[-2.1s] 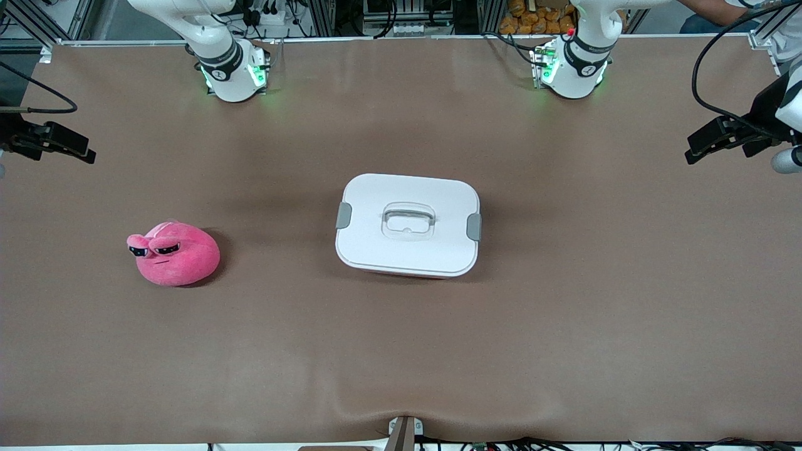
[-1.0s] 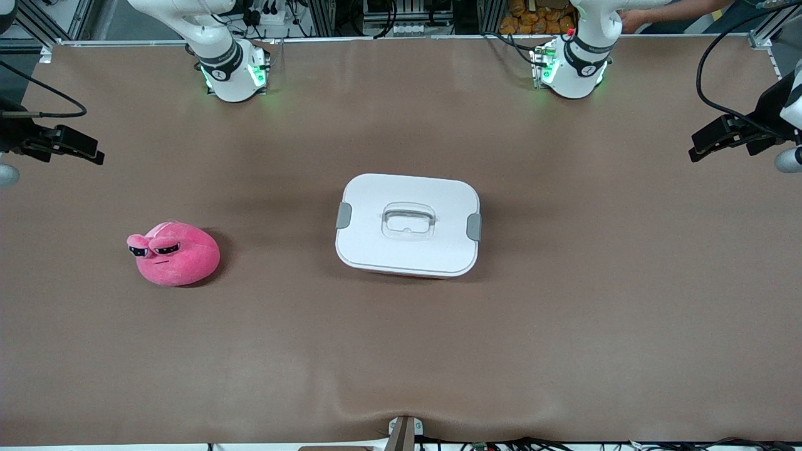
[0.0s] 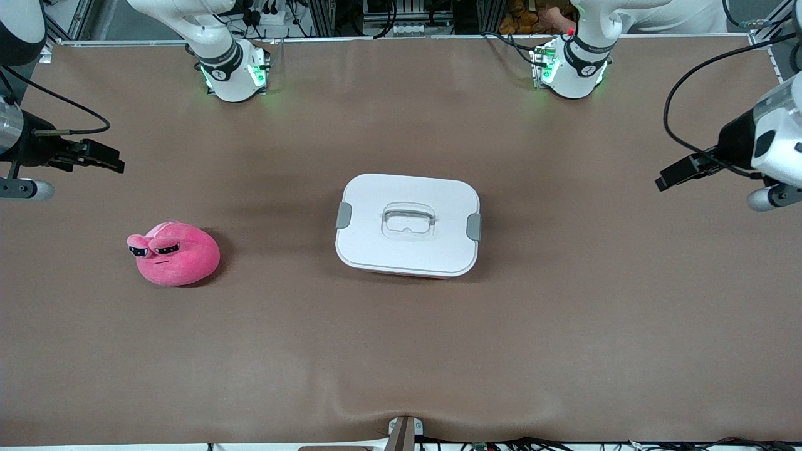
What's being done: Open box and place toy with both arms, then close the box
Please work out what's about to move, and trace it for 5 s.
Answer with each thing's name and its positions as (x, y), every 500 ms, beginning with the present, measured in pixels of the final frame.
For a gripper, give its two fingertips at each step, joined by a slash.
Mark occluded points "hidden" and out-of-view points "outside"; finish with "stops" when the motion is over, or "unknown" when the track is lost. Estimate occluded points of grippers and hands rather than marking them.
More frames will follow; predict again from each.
robot's left gripper: (660, 186)/(703, 172) (623, 212)/(657, 187) (577, 220)/(602, 186) (548, 228)/(566, 190) (510, 231)/(524, 192) (480, 231)/(489, 191) (449, 233)/(454, 194) (430, 230)/(431, 191) (413, 232)/(411, 196) (408, 233)/(408, 198) (406, 233)/(405, 200)
robot's right gripper: (74, 166)/(121, 168) (79, 168)/(126, 168) (96, 182)/(141, 176) (120, 204)/(161, 187) (137, 216)/(171, 192) (149, 237)/(172, 204) (159, 261)/(171, 225) (160, 266)/(168, 230) (163, 261)/(168, 235) (164, 251)/(165, 246) (150, 253)/(153, 248)

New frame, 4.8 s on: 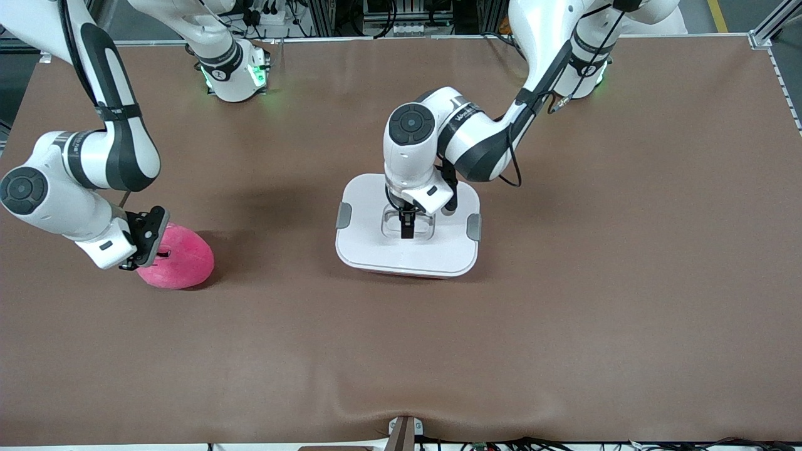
pink plush toy: (173, 256) (169, 256) (207, 249) (210, 249) (211, 248) (210, 249) (210, 251) (211, 247) (216, 245) (217, 242) (229, 239)
robot's left gripper: (406, 232)/(405, 198) (406, 230)/(405, 204) (404, 229)/(403, 205) (404, 225)/(403, 212) (404, 223)/(403, 215) (404, 222)/(403, 216) (403, 220)/(403, 217) (403, 220)/(403, 217) (401, 219)/(402, 216) (399, 217)/(400, 215) (410, 222)/(410, 219)
robot's right gripper: (156, 253)/(158, 248) (148, 254)/(152, 249) (184, 246)/(189, 242) (189, 243)/(195, 240) (189, 243)/(194, 240) (187, 244)/(192, 240) (183, 247)/(189, 244) (186, 242)/(191, 239) (189, 239)/(195, 236) (190, 236)/(195, 234) (198, 235)/(204, 233)

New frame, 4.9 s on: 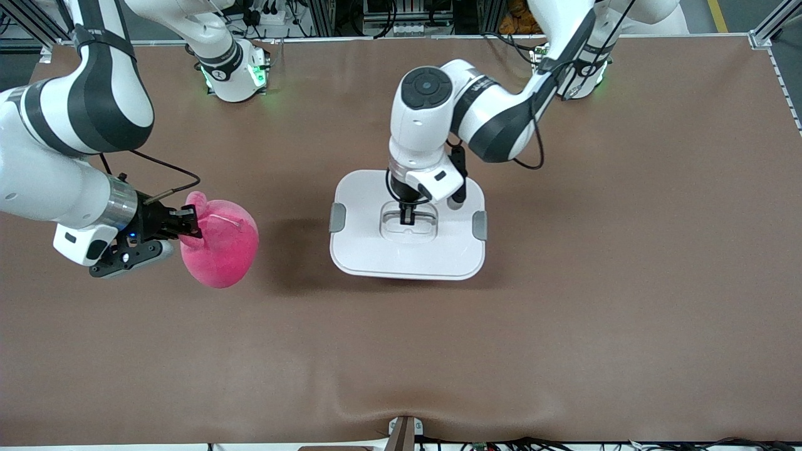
pink plush toy: (219, 242) (272, 225) (335, 215) (373, 216) (379, 220) (381, 221) (379, 223) (382, 226) (394, 229) (408, 230) (417, 231)
white box lid with handle: (409, 225) (478, 254) (534, 274) (576, 282) (594, 281) (596, 278) stops
robot's left gripper: (404, 219)/(404, 216) (468, 244)/(468, 241) (534, 270)/(534, 267) (584, 280)/(584, 277) (603, 279)/(603, 276) (598, 276)/(598, 273) stops
robot's right gripper: (193, 236)/(199, 234) (243, 223)/(248, 221) (321, 201)/(327, 200) (363, 212)/(368, 211) (369, 211)/(374, 210) (369, 213)/(374, 212) (369, 217)/(374, 216) (369, 227)/(374, 226) (395, 226)/(400, 225) (425, 227)/(430, 226) (438, 230)/(443, 229)

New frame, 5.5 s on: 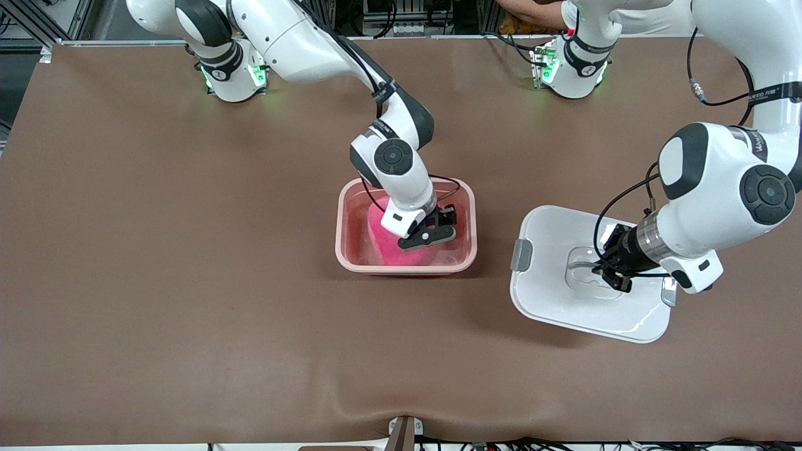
white box lid with handle: (594, 274) (593, 274) (593, 274) (586, 272) (562, 264) (537, 256) (508, 245) (469, 228) (444, 224) (423, 228) (416, 225)
robot's left gripper: (596, 272)/(596, 269) (596, 272)/(596, 269) (595, 272)/(595, 268) (595, 271)/(595, 268) (587, 269)/(587, 266) (554, 259)/(554, 256) (506, 241)/(506, 238) (465, 223)/(465, 220) (439, 221)/(438, 218) (418, 222)/(418, 220) (411, 220)/(411, 218)
robot's right gripper: (422, 237)/(445, 231) (411, 243)/(446, 234) (394, 237)/(433, 228) (323, 249)/(365, 245) (249, 241)/(291, 236) (189, 224)/(231, 219) (147, 207)/(191, 201) (69, 176)/(118, 171) (42, 155)/(92, 151) (54, 151)/(103, 149) (41, 148)/(91, 145)

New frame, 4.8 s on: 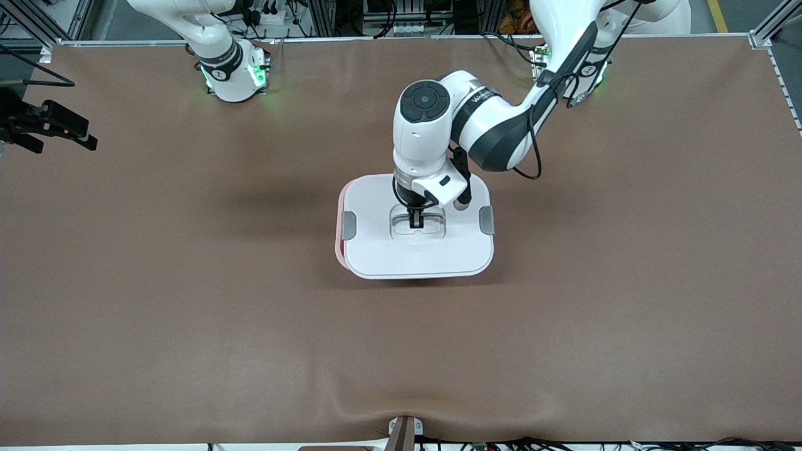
robot's right gripper: (44, 148)/(94, 146) (35, 143)/(85, 144) stops

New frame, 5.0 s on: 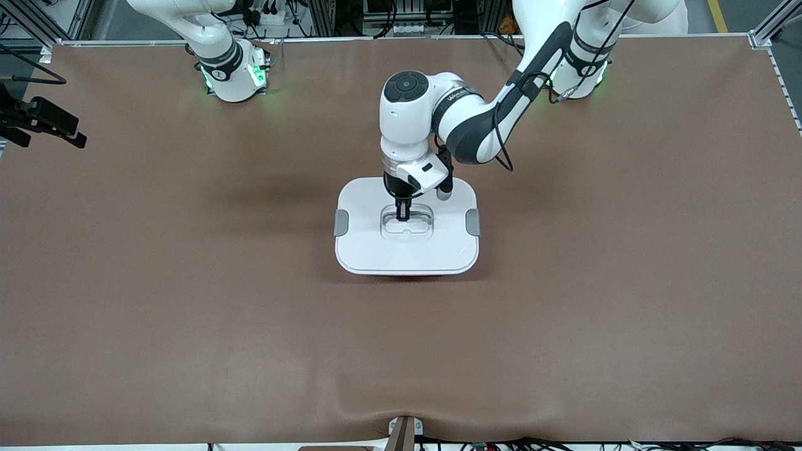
robot's left gripper: (402, 219)/(402, 217) (401, 219)/(401, 217) (401, 220)/(401, 217) (401, 220)/(401, 217) (400, 226)/(400, 211) (405, 230)/(405, 198) (440, 248)/(441, 213) (468, 259)/(474, 222) (488, 264)/(502, 229) (517, 268)/(535, 232) (555, 273)/(577, 239)

